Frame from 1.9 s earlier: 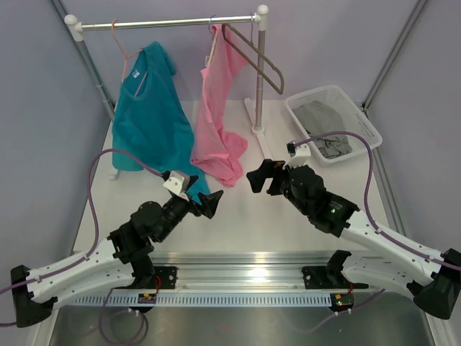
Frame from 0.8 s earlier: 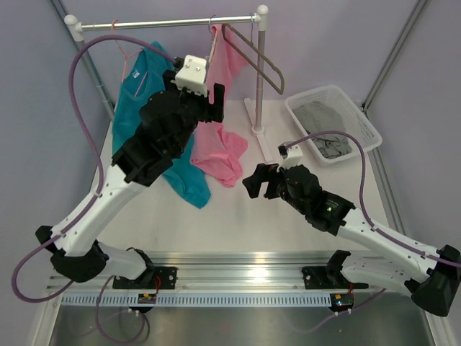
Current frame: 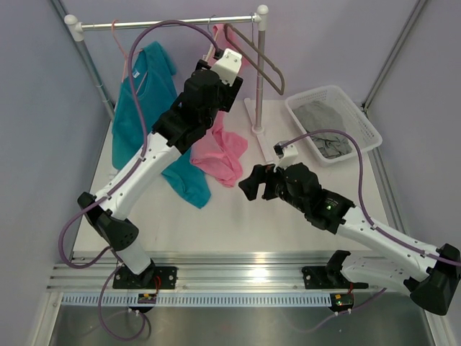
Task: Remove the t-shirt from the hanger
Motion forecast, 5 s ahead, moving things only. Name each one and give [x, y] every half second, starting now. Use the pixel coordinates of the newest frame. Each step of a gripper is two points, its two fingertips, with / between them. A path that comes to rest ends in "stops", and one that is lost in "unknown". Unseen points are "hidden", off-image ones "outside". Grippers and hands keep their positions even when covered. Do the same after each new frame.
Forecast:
pink t-shirt: [218, 123] [218, 123] [218, 123] [220, 120] [217, 112] [200, 125] [197, 160] [210, 184] [224, 195] [230, 196] [249, 200]
cream hanger: [212, 52] [212, 52] [213, 52] [217, 51] [208, 40] [182, 61] [180, 121] [210, 169] [228, 179] [238, 181] [265, 182]
dark grey hanger: [254, 57] [254, 57] [254, 56] [260, 58] [246, 51] [246, 56] stops
robot's left gripper: [205, 79]/[226, 88] [195, 70]/[220, 78] [194, 72]/[215, 78] [210, 74]/[212, 74] [197, 64]/[199, 65] [176, 86]/[178, 87] [166, 151]/[168, 151] [195, 196]/[196, 197] [204, 201]/[205, 202] [202, 191]/[209, 210] [199, 195]/[203, 219]
robot's right gripper: [240, 183]/[262, 178] [238, 184]/[259, 179] [238, 186]/[259, 180] [237, 186]/[259, 180] [238, 186]/[260, 180] [235, 188]/[255, 179] [236, 186]/[253, 171] [233, 170]/[247, 152] [222, 167]/[233, 158] [227, 169]/[227, 169] [266, 164]/[266, 164]

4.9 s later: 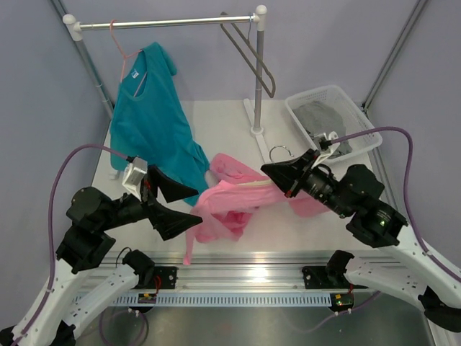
pink t-shirt: [247, 198] [252, 204] [260, 207] [263, 206] [253, 203] [244, 202] [242, 203] [241, 203] [245, 203] [250, 206] [249, 207]
cream hanger: [265, 182] [266, 181] [273, 175] [267, 166] [240, 160] [222, 162] [220, 167] [224, 171] [231, 172] [229, 177] [227, 181]
robot's left gripper: [198, 192]/[202, 217] [205, 205]/[205, 205] [190, 190]/[191, 190] [189, 193]/[189, 193] [201, 192]/[201, 192] [206, 179]/[206, 179] [209, 178]/[209, 178] [209, 170]/[209, 170] [205, 175]/[219, 175] [179, 151]/[200, 165] [185, 168]/[203, 186]
robot's right gripper: [262, 165]/[262, 165] [265, 165]/[265, 165] [279, 160]/[279, 160] [291, 147]/[291, 147] [253, 137]/[253, 137] [231, 135]/[231, 135] [224, 138]/[224, 138] [217, 139]/[217, 139] [230, 143]/[230, 143] [238, 148]/[238, 148] [230, 157]/[230, 157]

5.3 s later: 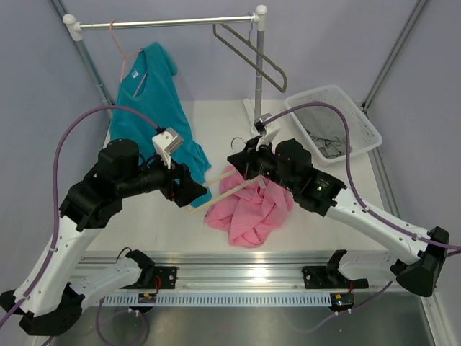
cream hanger: [226, 183] [223, 184] [219, 185] [211, 187] [204, 188] [202, 189] [200, 189] [186, 181] [196, 189] [206, 205] [209, 210]
robot's left gripper: [191, 174]/[207, 189] [205, 182]/[207, 184] [205, 181]/[210, 186] [203, 186]/[203, 186] [187, 188]/[188, 188] [183, 190]/[184, 190] [181, 190]/[181, 190] [164, 188]/[165, 188] [176, 192]/[177, 193] [181, 209]/[181, 209] [184, 214]/[185, 214]
robot's right gripper: [229, 157]/[229, 157] [226, 158]/[226, 158] [223, 158]/[223, 158] [217, 161]/[230, 154] [230, 184]/[249, 170] [234, 179]/[242, 175] [258, 157]/[258, 157] [265, 155]/[279, 155] [244, 172]/[258, 158] [210, 173]/[218, 152] [208, 176]/[208, 176]

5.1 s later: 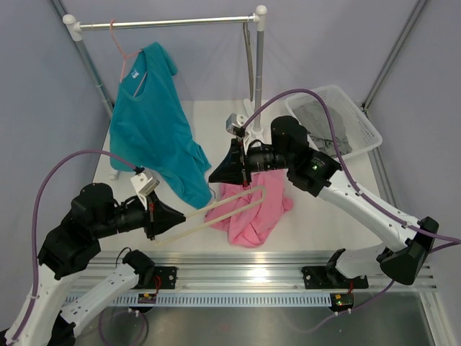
pink t-shirt: [251, 203] [251, 203] [251, 203] [251, 203] [251, 203] [251, 203] [251, 203] [251, 203] [250, 202] [247, 201] [274, 165]
cream hanger: [210, 210] [205, 202] [180, 135] [192, 61] [198, 41] [200, 46] [204, 53] [206, 55] [210, 56] stops
robot's left gripper: [186, 217]/[186, 217] [181, 207]/[182, 207] [170, 142]/[171, 142] [184, 75]/[185, 75] [190, 54]/[190, 54] [195, 58]/[196, 58] [182, 64]/[212, 68] [156, 117]/[186, 123] [192, 190]/[212, 195] [195, 189]/[213, 193] [194, 187]/[212, 188]
robot's right gripper: [209, 179]/[209, 179] [221, 163]/[238, 142] [302, 149]/[327, 139] [294, 168]/[317, 158] [295, 171]/[318, 161] [295, 171]/[317, 161] [294, 172]/[317, 161] [270, 170]/[294, 162] [251, 198]/[275, 198] [251, 198]/[260, 198] [293, 156]/[294, 156]

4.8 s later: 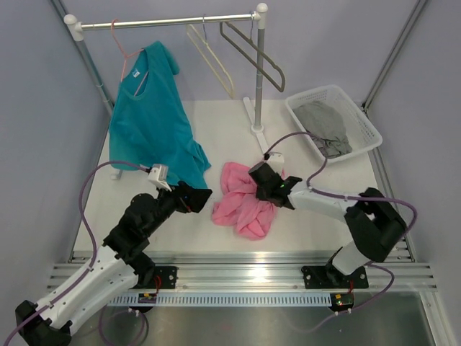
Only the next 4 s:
pink t-shirt: [247, 199] [314, 116] [356, 98] [330, 126] stops
robot's left gripper: [192, 187]/[210, 190] [202, 195]/[220, 196] [203, 195]/[220, 198] [202, 195]/[219, 199] [201, 196]/[217, 199] [198, 194]/[215, 197] [198, 194]/[215, 197] [201, 196]/[219, 202] [219, 198]/[234, 214]
robot's right gripper: [262, 191]/[263, 191] [328, 99]/[329, 99] [350, 83]/[351, 83] [326, 117]/[327, 118] [330, 123]/[331, 124] [327, 114]/[342, 125] [326, 105]/[346, 119] [282, 152]/[305, 157] [289, 182]/[310, 182]

